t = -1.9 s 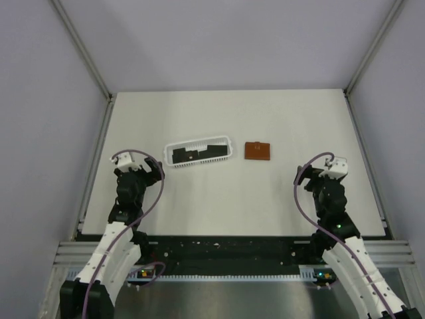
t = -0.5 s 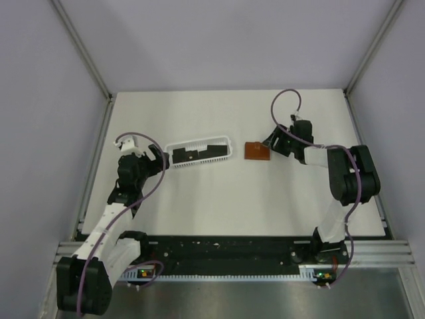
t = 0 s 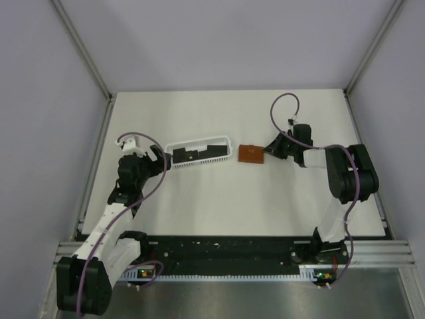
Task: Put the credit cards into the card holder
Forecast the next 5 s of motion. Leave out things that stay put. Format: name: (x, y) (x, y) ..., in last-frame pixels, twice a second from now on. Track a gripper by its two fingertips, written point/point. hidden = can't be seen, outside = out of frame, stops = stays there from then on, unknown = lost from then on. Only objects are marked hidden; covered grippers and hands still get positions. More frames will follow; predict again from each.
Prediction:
brown leather card holder: (251, 154) (256, 157) (252, 186) (252, 188) stops
robot's left gripper: (151, 161)/(170, 155) (161, 159)/(178, 156) (187, 164)/(201, 167) (213, 172)/(224, 176) (238, 166)/(238, 166) (239, 173)/(239, 173) (240, 177)/(240, 177) (241, 194)/(241, 194) (225, 186)/(225, 186) (199, 176)/(202, 176) (197, 179)/(200, 179)
robot's right gripper: (264, 150)/(264, 150) (258, 150)/(258, 150) (254, 170)/(258, 170) (265, 180)/(269, 181) (270, 199)/(270, 199) (267, 199)/(267, 199) (266, 196)/(266, 196) (265, 188)/(266, 188) (253, 174)/(267, 174) (236, 185)/(254, 180) (239, 192)/(256, 185)

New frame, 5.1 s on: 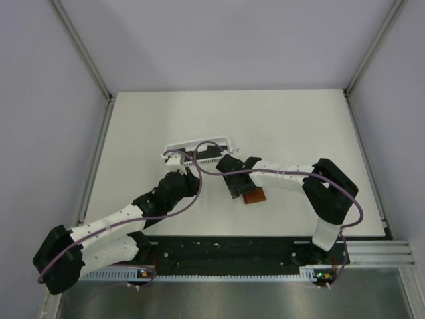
brown leather card holder: (252, 190) (256, 188) (247, 190) (228, 195) stops
robot's left gripper: (197, 180)/(200, 179) (197, 181)/(200, 181) (197, 180)/(199, 180) (193, 176)/(199, 176) (191, 177)/(210, 177) (205, 182)/(208, 182) (216, 192)/(216, 192) (219, 199)/(219, 199) (222, 206)/(222, 206) stops
robot's right gripper: (240, 193)/(257, 186) (247, 188)/(251, 186) (242, 185)/(242, 185) (233, 189)/(235, 190) (244, 186)/(253, 186) (229, 183)/(239, 182) (229, 194)/(239, 193) (226, 194)/(233, 193) (227, 196)/(232, 195) (231, 195)/(231, 195) (239, 194)/(239, 194)

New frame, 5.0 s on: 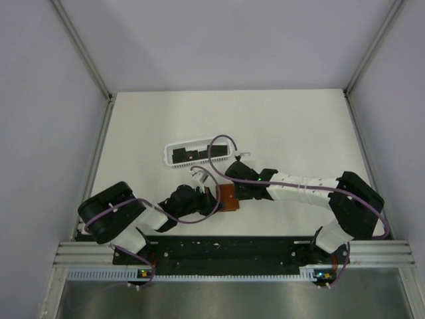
brown leather card holder: (228, 197) (228, 197) (227, 197) (227, 196) (228, 196) (232, 193) (237, 189) (235, 189) (239, 191) (247, 192) (241, 194)
robot's left gripper: (223, 205)/(223, 205) (224, 204)/(224, 204) (221, 203)/(221, 203) (222, 203)/(222, 203) (222, 202)/(222, 202) (221, 201)/(221, 201) (219, 190)/(219, 190) (217, 191)/(217, 191) (229, 182)/(229, 182) (231, 190)/(231, 190) (228, 197)/(231, 197)
robot's right gripper: (240, 194)/(240, 194) (254, 197)/(254, 197) (239, 190)/(250, 190) (230, 193)/(242, 191) (244, 195)/(246, 195) (246, 191)/(246, 191) (245, 185)/(245, 185) (243, 185)/(243, 185) (243, 182)/(243, 182) (253, 182)/(253, 182) (246, 183)/(246, 183)

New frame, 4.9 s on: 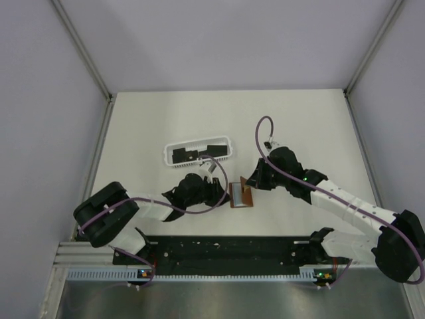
robot's left gripper: (228, 196)/(231, 197) (220, 200)/(226, 201) (215, 197)/(223, 198) (213, 197)/(221, 198) (201, 185)/(210, 184) (171, 174)/(181, 170) (161, 171)/(170, 166) (165, 161)/(172, 157) (166, 159)/(172, 156) (167, 160)/(174, 156) (156, 155)/(165, 150)
robot's right gripper: (247, 183)/(247, 183) (242, 180)/(242, 180) (238, 173)/(238, 173) (253, 188)/(254, 188) (249, 166)/(265, 167) (220, 140)/(232, 139) (200, 143)/(210, 140) (188, 145)/(195, 144) (184, 149)/(191, 148) (181, 150)/(189, 150) (181, 151)/(188, 150)

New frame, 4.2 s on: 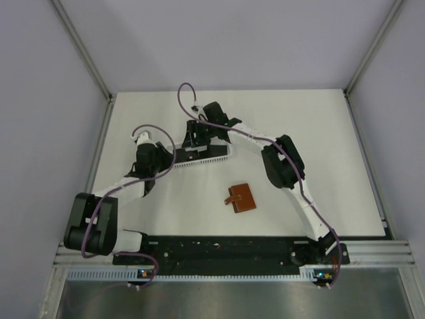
white plastic basket: (199, 152) (198, 151) (198, 150) (198, 150) (202, 150) (204, 150) (205, 150) (204, 150) (207, 152) (212, 155) (215, 156)
black credit cards: (199, 154) (199, 153) (199, 152) (199, 152) (203, 152) (204, 152) (205, 152) (205, 152) (207, 154) (212, 157) (215, 158)
robot's left gripper: (166, 159)/(173, 155) (164, 158)/(172, 154) (158, 162)/(166, 157) (166, 161)/(170, 159) (169, 160)/(172, 159) (172, 160)/(175, 159) (173, 160)/(175, 158) (172, 160)/(174, 158) (172, 159)/(174, 158) (181, 159)/(183, 158) (182, 160)/(184, 159)
robot's right gripper: (182, 148)/(190, 147) (180, 151)/(188, 150) (181, 151)/(188, 150) (181, 151)/(188, 150) (183, 151)/(191, 150) (184, 150)/(192, 149) (185, 150)/(191, 149) (185, 150)/(191, 150) (182, 145)/(187, 144) (175, 153)/(178, 153) (179, 157)/(184, 156)

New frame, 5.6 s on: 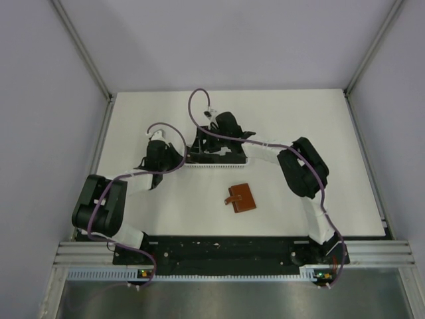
white plastic basket: (216, 156) (216, 156) (218, 157) (221, 158) (224, 160) (229, 162) (232, 162) (232, 162) (229, 162) (223, 162) (222, 162)
black credit cards: (216, 158) (216, 158) (218, 159) (221, 161) (224, 163) (229, 164) (232, 164) (232, 164) (229, 164) (223, 164) (222, 164)
robot's left gripper: (182, 160)/(184, 159) (182, 160)/(184, 159) (185, 158)/(187, 158) (187, 159)/(189, 158) (189, 161)/(193, 160) (192, 160)/(196, 159) (196, 158)/(198, 157) (197, 158)/(198, 157) (198, 158)/(198, 158) (196, 160)/(199, 160) (178, 154)/(189, 152)
robot's right gripper: (191, 151)/(201, 149) (196, 156)/(207, 155) (189, 156)/(198, 156) (188, 156)/(197, 157) (188, 155)/(196, 156) (195, 158)/(203, 158) (207, 154)/(218, 153) (222, 164)/(234, 163) (216, 161)/(227, 161) (210, 160)/(219, 161) (210, 160)/(220, 161)

